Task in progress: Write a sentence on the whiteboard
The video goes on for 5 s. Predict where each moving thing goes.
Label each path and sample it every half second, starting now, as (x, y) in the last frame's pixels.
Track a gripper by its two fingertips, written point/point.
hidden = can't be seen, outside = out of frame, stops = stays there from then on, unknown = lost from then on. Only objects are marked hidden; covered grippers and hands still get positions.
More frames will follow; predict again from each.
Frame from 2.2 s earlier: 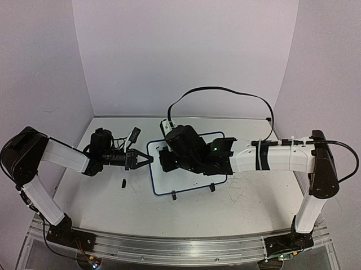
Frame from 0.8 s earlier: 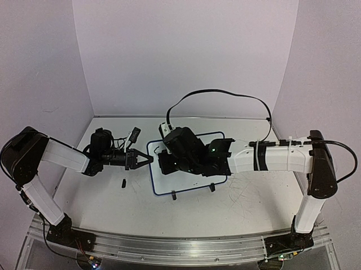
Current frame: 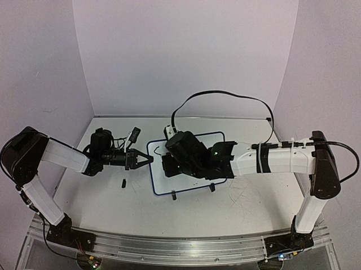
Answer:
whiteboard marker: (165, 157) (166, 159) (166, 161) (166, 163) (163, 164) (161, 163) (163, 162) (167, 161) stops
right gripper: (162, 157)/(166, 155) (164, 160)/(167, 157) (164, 162)/(167, 159) (163, 163)/(166, 161) (160, 164)/(164, 161) (158, 163)/(161, 161) (160, 162)/(164, 160) (165, 161)/(168, 158) stops

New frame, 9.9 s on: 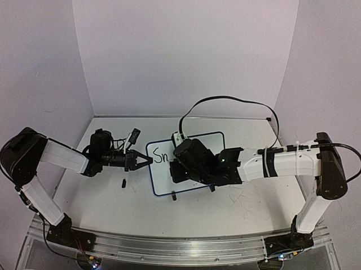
whiteboard marker: (173, 163) (173, 158) (173, 157) (174, 157) (176, 164) (179, 155) (180, 151) (179, 152) (177, 152) (178, 154) (179, 155)
right gripper: (170, 164)/(173, 161) (170, 159)/(173, 156) (170, 157)/(173, 155) (171, 158)/(174, 155) (173, 164)/(177, 161) (176, 156)/(180, 153) (177, 152)/(180, 149) (176, 152)/(179, 149) (175, 152)/(178, 150) (176, 154)/(179, 151) (176, 156)/(179, 153)

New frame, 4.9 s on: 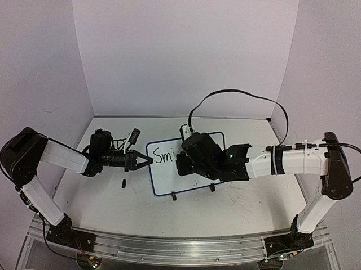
whiteboard marker: (179, 155) (178, 155) (179, 158) (179, 161) (183, 153) (182, 146) (182, 146) (182, 151) (183, 156) (185, 156) (186, 156)
right gripper: (177, 156)/(179, 153) (175, 155)/(178, 152) (176, 158)/(179, 155) (177, 162)/(179, 159) (181, 154)/(184, 151) (179, 146)/(182, 143) (179, 147)/(182, 144) (180, 151)/(183, 148) (181, 156)/(183, 154) (182, 157)/(185, 154) (184, 157)/(187, 154)

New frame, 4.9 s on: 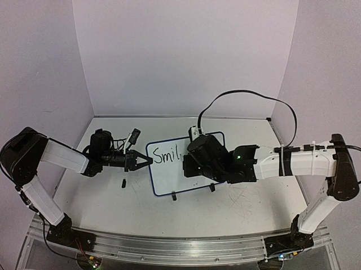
whiteboard marker: (186, 156) (186, 156) (186, 156) (187, 155) (188, 153) (187, 152) (187, 155) (190, 159) (194, 159) (198, 159) (198, 160)
right gripper: (184, 157)/(187, 154) (184, 157)/(186, 154) (184, 156)/(187, 154) (185, 155)/(188, 152) (185, 153)/(188, 150) (184, 152)/(187, 150) (184, 155)/(188, 153) (187, 159)/(190, 156) (192, 159)/(194, 157) (196, 160)/(198, 157) (196, 161)/(198, 158)

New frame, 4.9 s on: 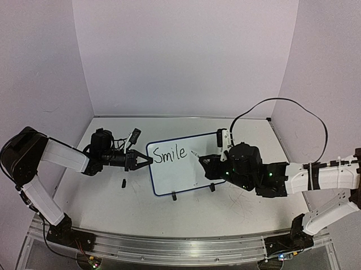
whiteboard marker: (201, 159) (188, 162) (182, 168) (186, 167) (198, 158) (197, 158) (196, 157) (197, 157) (192, 161) (184, 166) (177, 172)
right gripper: (199, 160)/(201, 157) (186, 163)/(188, 160) (180, 169)/(182, 166) (184, 167)/(186, 165) (195, 160)/(198, 157) (195, 159)/(197, 156) (194, 158)/(197, 155) (195, 158)/(198, 155) (189, 162)/(192, 158) (182, 167)/(184, 164) (175, 173)/(177, 170)

